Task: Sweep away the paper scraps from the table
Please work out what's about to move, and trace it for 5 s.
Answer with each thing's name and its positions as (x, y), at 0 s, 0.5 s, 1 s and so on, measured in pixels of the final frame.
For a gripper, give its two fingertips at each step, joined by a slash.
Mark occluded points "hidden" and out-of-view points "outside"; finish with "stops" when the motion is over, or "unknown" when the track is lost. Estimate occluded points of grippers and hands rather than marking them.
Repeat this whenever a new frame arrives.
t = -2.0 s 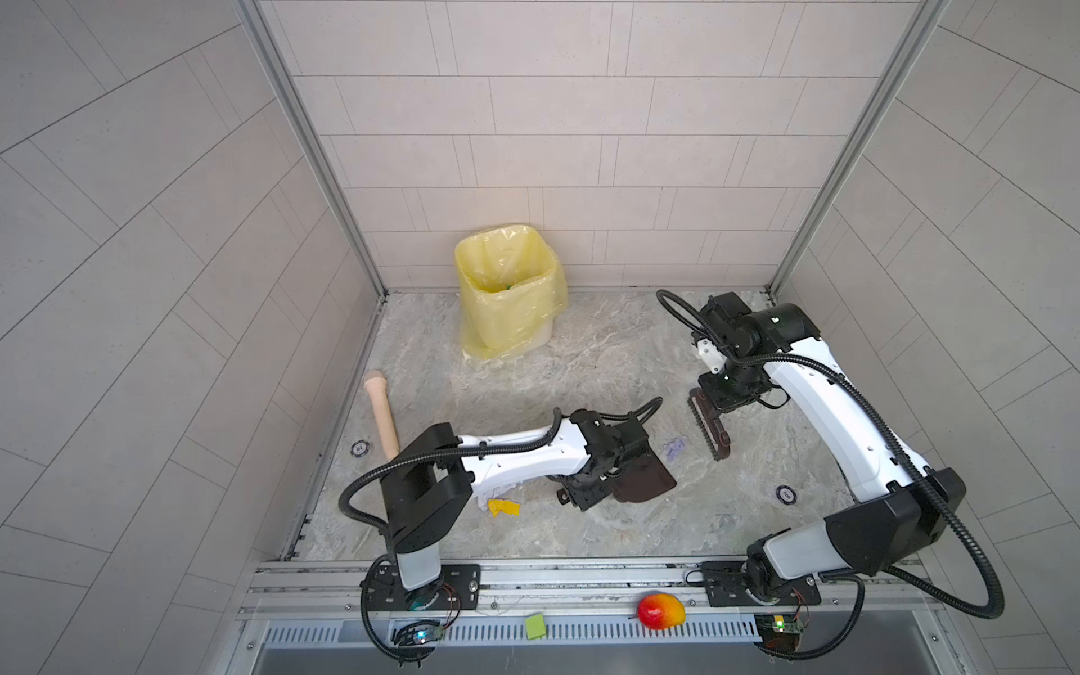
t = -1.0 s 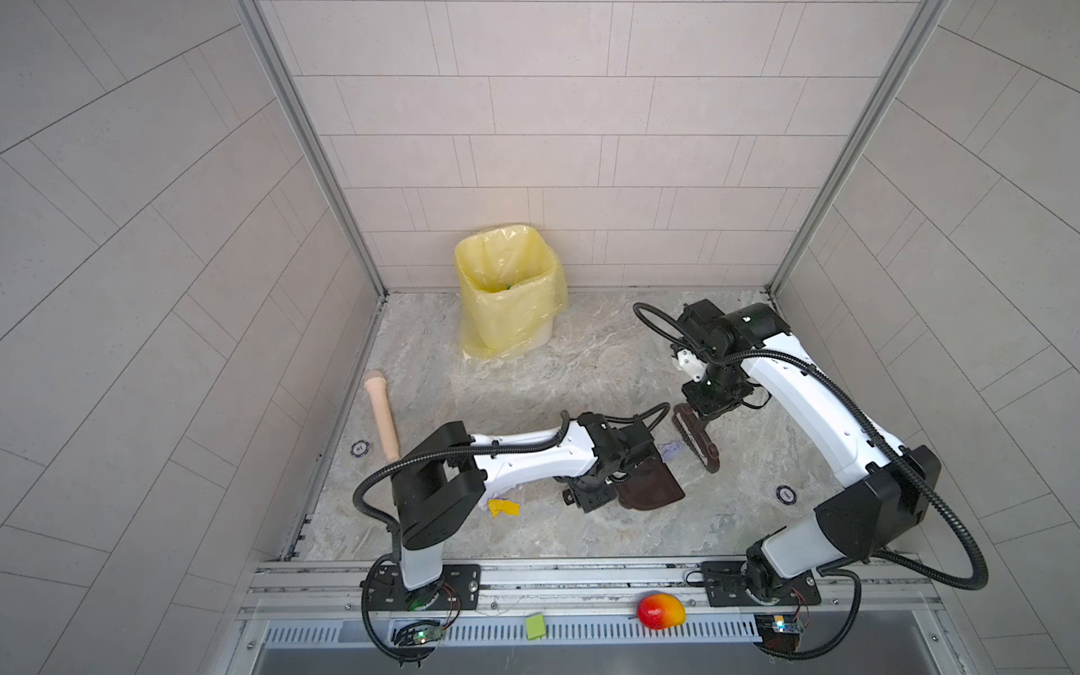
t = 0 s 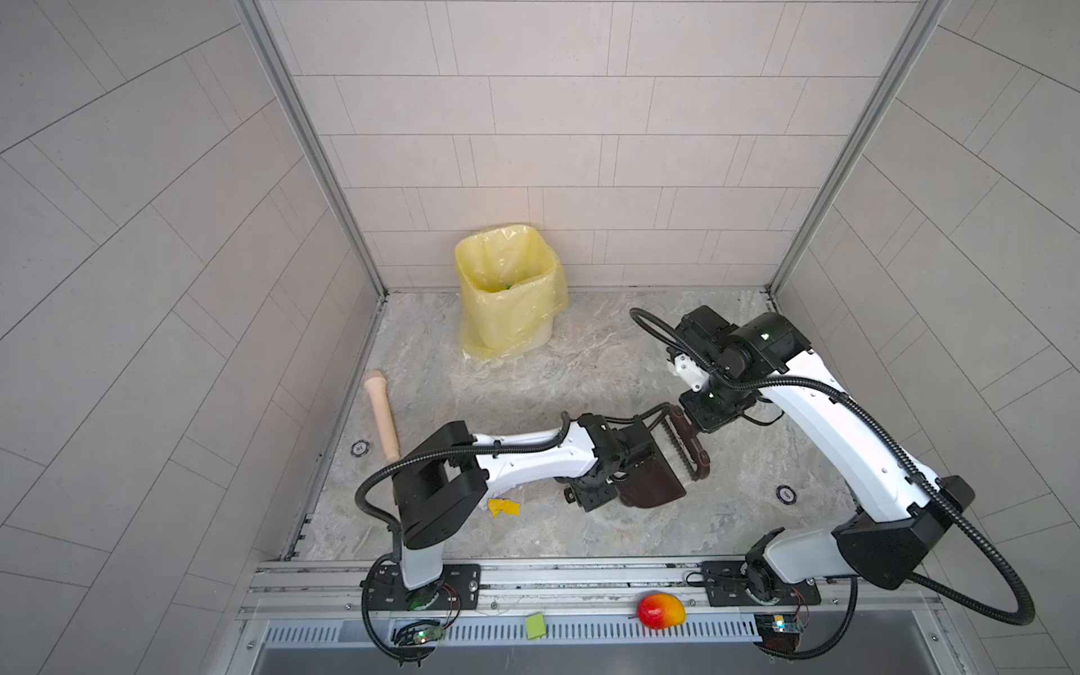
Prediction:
dark brown dustpan: (643, 478) (633, 453) (594, 408) (518, 350) (460, 304) (455, 279) (481, 259) (493, 232) (496, 223) (492, 217) (464, 276)
brown hand brush: (690, 439) (706, 426) (700, 428) (690, 426) (685, 425) (684, 427) (683, 431) (678, 432) (663, 434) (629, 439) (549, 455)
left gripper: (616, 464)/(621, 474) (604, 449)/(609, 459) (565, 412)/(572, 421) (491, 361)/(501, 368) (437, 319)/(447, 323) (436, 289)/(446, 293) (469, 266)/(478, 269) (492, 253)/(500, 258) (491, 253)/(500, 258) (486, 257)/(496, 262) (457, 313)/(467, 316)
right gripper: (697, 422)/(702, 430) (715, 413)/(719, 421) (712, 414)/(715, 422) (705, 410)/(708, 419) (703, 409)/(706, 418) (704, 411)/(707, 419) (703, 412)/(707, 420) (701, 413)/(704, 422) (688, 415)/(691, 424) (656, 420)/(660, 429) (581, 433)/(585, 441)

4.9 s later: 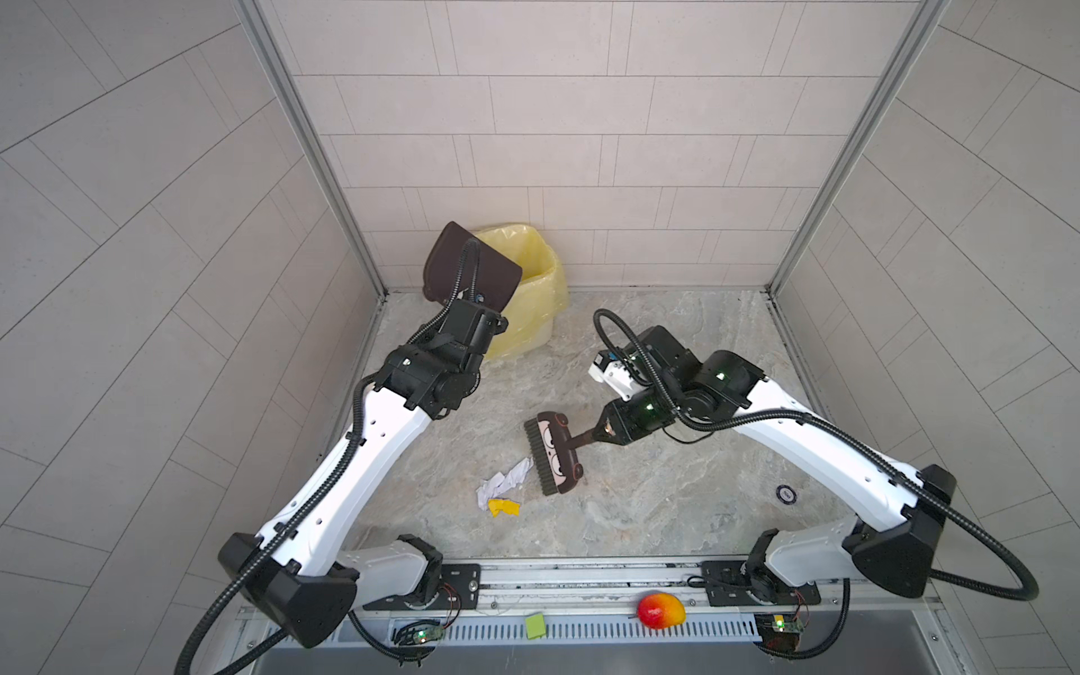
dark brown dustpan: (469, 273) (430, 292) (430, 297) (442, 304) (467, 320) (507, 350) (562, 407) (591, 458) (597, 478) (600, 485) (605, 489)
brown hand brush: (560, 451) (478, 488) (483, 496) (547, 462) (608, 452) (653, 431) (690, 428) (704, 453) (695, 469) (687, 475) (683, 476)
yellow paper scrap: (503, 506) (503, 506) (503, 506) hidden hidden (643, 471) stops
crumpled white paper scrap: (491, 489) (491, 489) (496, 488) hidden hidden (633, 434) stops
narrow white paper scrap: (518, 474) (518, 474) (518, 474) (550, 429) (565, 417) (574, 410) hidden (574, 410) stops
left gripper: (462, 310)/(472, 314) (424, 326)/(434, 329) (420, 329)/(430, 332) (425, 332)/(435, 336) (444, 344)/(454, 348) (477, 371)/(487, 377) (531, 416)/(538, 425) (563, 462)/(570, 471) (571, 480)/(577, 490) (574, 485)/(579, 496) (578, 487)/(583, 498)
right gripper: (592, 430)/(596, 439) (510, 452)/(516, 459) (508, 457)/(515, 464) (572, 429)/(579, 435) (630, 422)/(636, 430) (674, 407)/(679, 416) (704, 411)/(709, 420) (713, 436)/(718, 445) (704, 451)/(709, 460) (695, 456)/(700, 465) (689, 458)/(694, 466)

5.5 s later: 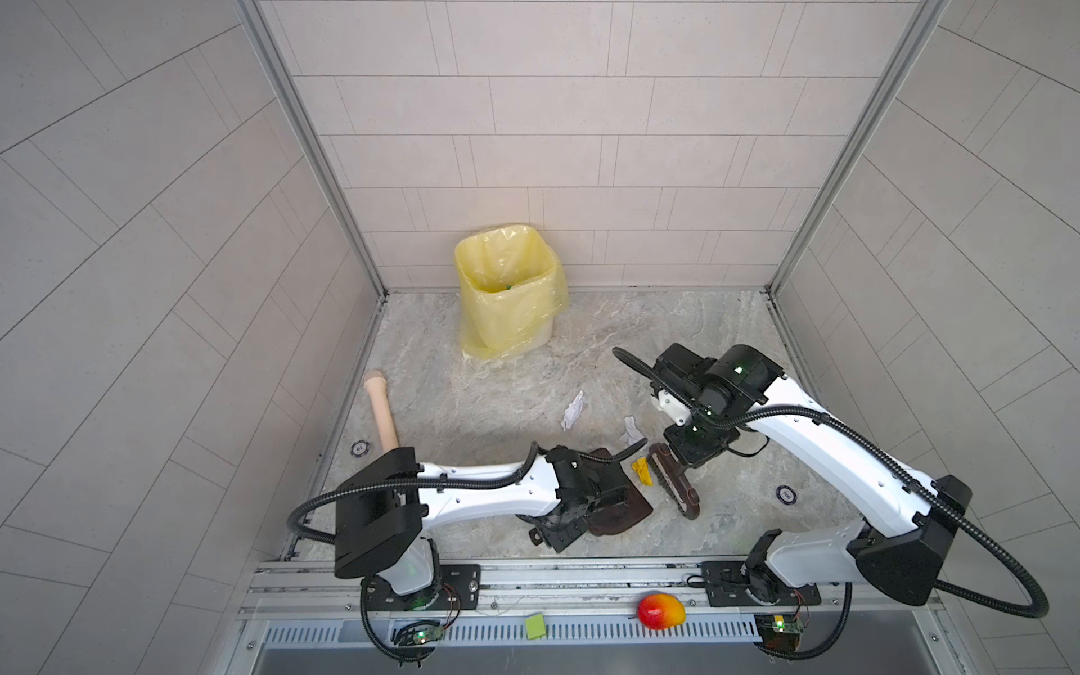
dark brown dustpan: (609, 493) (609, 493) (611, 491) (612, 478) (594, 433) (547, 369) (479, 331) (433, 309) (434, 282) (459, 263) (481, 239)
brown hand brush: (678, 478) (653, 495) (649, 496) (677, 469) (690, 457) (686, 452) (678, 448) (679, 450) stops
yellow paper scrap: (643, 471) hidden hidden (611, 467) (594, 428) (550, 372) hidden (449, 319) (453, 298) (471, 274) hidden
left gripper: (582, 489)/(587, 499) (582, 489)/(587, 499) (583, 488)/(588, 498) (581, 481)/(586, 492) (566, 449)/(572, 458) (525, 395)/(533, 402) (463, 354)/(473, 360) (423, 326)/(433, 330) (424, 294)/(434, 297) (448, 270)/(458, 273) (480, 256)/(490, 260)
right gripper: (683, 459)/(688, 467) (659, 472)/(665, 479) (657, 473)/(663, 481) (690, 453)/(694, 461) (709, 442)/(713, 450) stops

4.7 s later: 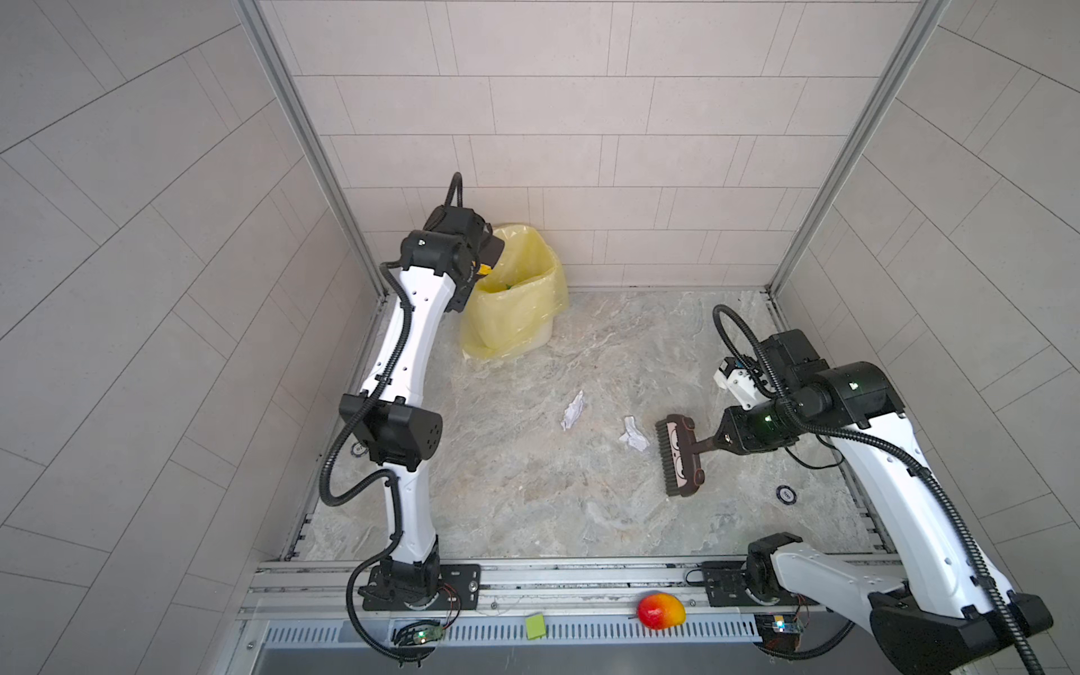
dark brown dustpan: (471, 256) (487, 240) (488, 227) (501, 251) (529, 308) (557, 371) (578, 434) (591, 464) (594, 474) stops
brown hand brush: (685, 452) (686, 452) (686, 452) (690, 440) (699, 421) (703, 399) (689, 392) (675, 401) (659, 411) (654, 419) (662, 420)
yellow paper scrap: (481, 268) hidden hidden hidden hidden (506, 283) stops
left gripper: (459, 263)/(469, 267) (486, 259)/(495, 263) (486, 253)/(494, 259) (494, 280)/(502, 285) (512, 332)/(520, 339) (532, 391)/(539, 399) (551, 449)/(558, 457) (562, 476)/(569, 484) (566, 482)/(573, 490) stops
right gripper: (714, 439)/(717, 447) (714, 437)/(717, 445) (714, 437)/(717, 445) (714, 425)/(718, 434) (714, 406)/(718, 414) (710, 385)/(715, 393) (691, 379)/(698, 386) (673, 385)/(680, 391) (658, 394)/(665, 401) stops

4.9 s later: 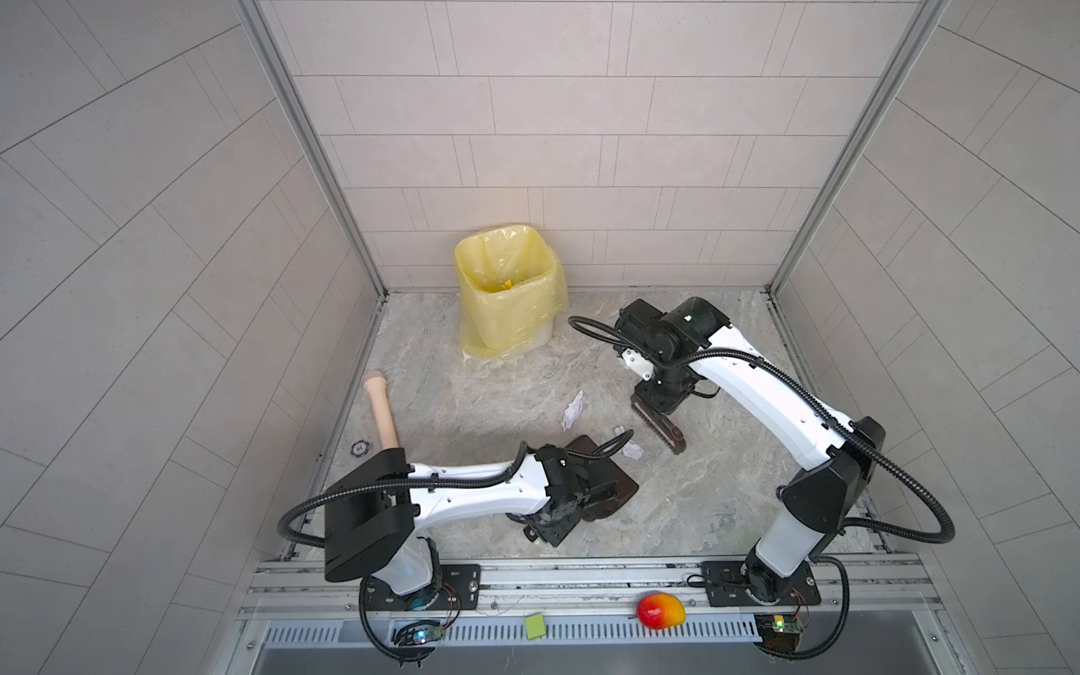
dark brown dustpan: (596, 478) (597, 478) (597, 478) (597, 478) (596, 465) (596, 441) (548, 377) (483, 339) (448, 311) (425, 285) (438, 265)
brown hand brush: (660, 420) (667, 425) (642, 443) (625, 464) (654, 441) (679, 424) (682, 423) (681, 423) (677, 425) stops
crumpled white paper scrap: (628, 444) (628, 444) (628, 444) hidden hidden (592, 434) (548, 372) (488, 336) (456, 313) (434, 290) (442, 272)
left gripper: (569, 484)/(575, 493) (569, 484)/(575, 493) (569, 485)/(576, 493) (570, 485)/(577, 494) (567, 477)/(574, 485) (565, 461)/(572, 470) (525, 405)/(532, 412) (464, 362)/(474, 367) (430, 329)/(440, 333) (409, 297)/(419, 300) (425, 271)/(435, 274)
right gripper: (658, 402)/(665, 408) (660, 407)/(667, 414) (643, 422)/(649, 429) (632, 441)/(638, 448) (665, 423)/(670, 431) (694, 411)/(698, 420) stops

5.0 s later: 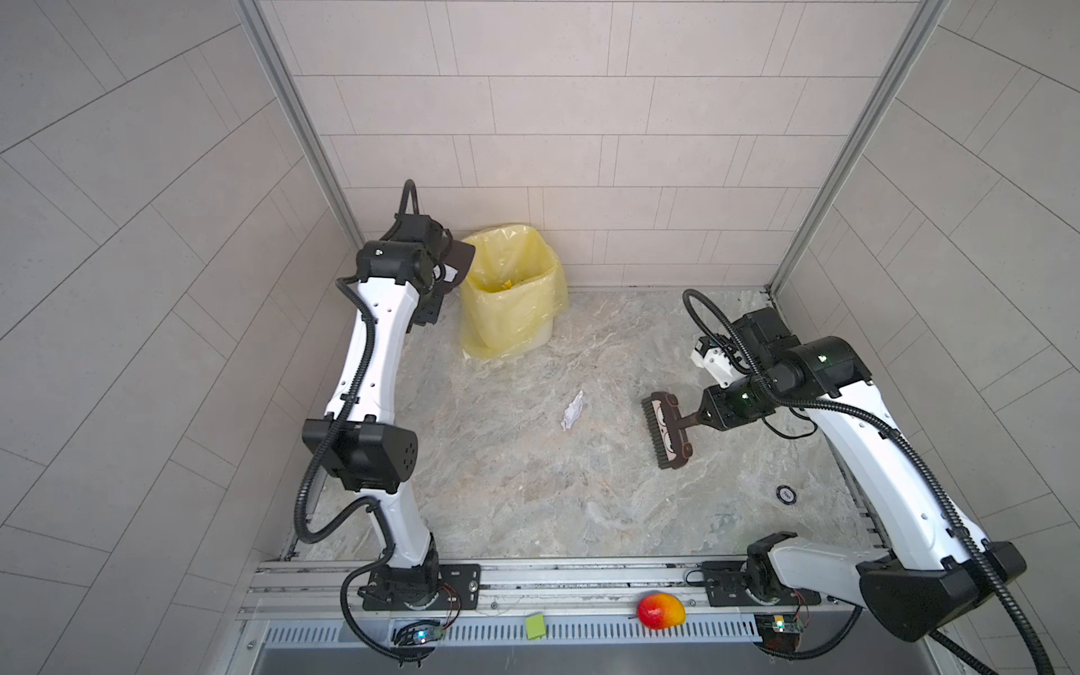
dark brown dustpan: (435, 267) (468, 245) (485, 236) (491, 226) (501, 258) (511, 322) (526, 385) (547, 439) (548, 451) (550, 463) (550, 468)
brown hand brush: (673, 429) (667, 426) (667, 429) (667, 427) (667, 416) (665, 402) (643, 381) (628, 371) (614, 371) (601, 371) (588, 383)
crumpled white paper scrap: (442, 272) hidden hidden (532, 265) hidden (532, 270) stops
left gripper: (422, 272)/(432, 275) (468, 259)/(478, 263) (484, 259)/(493, 264) (486, 257)/(495, 262) (494, 291)/(504, 296) (499, 353)/(510, 358) (508, 415)/(518, 422) (530, 466)/(540, 472) (532, 474)/(542, 480) (534, 483)/(544, 488) (536, 486)/(546, 491)
right gripper: (697, 413)/(700, 422) (692, 410)/(696, 419) (694, 412)/(697, 420) (693, 410)/(696, 418) (690, 400)/(694, 409) (683, 386)/(688, 395) (653, 368)/(658, 376) (629, 359)/(636, 366) (611, 363)/(619, 369) (593, 366)/(601, 372) (577, 380)/(586, 385)

